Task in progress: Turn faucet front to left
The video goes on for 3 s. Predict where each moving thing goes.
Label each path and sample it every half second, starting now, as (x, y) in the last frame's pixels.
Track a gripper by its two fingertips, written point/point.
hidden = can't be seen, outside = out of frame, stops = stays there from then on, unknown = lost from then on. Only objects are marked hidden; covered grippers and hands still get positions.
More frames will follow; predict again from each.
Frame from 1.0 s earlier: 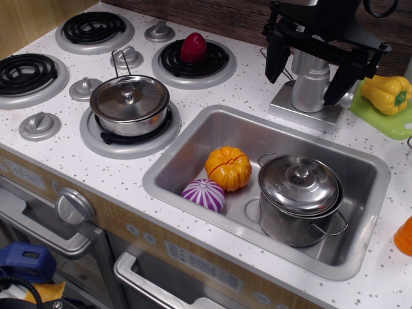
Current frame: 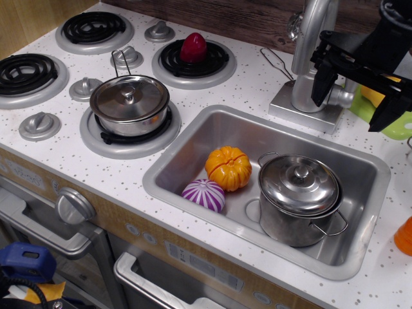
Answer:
silver curved faucet spout: (313, 35) (313, 35) (297, 27) (293, 23) (290, 19) (290, 17) (291, 15)
black robot gripper: (317, 106)/(371, 131) (324, 91)/(377, 115) (294, 76)/(340, 100) (271, 67)/(313, 91) (256, 59)/(294, 83) (254, 47)/(289, 72) (254, 44)/(286, 68)

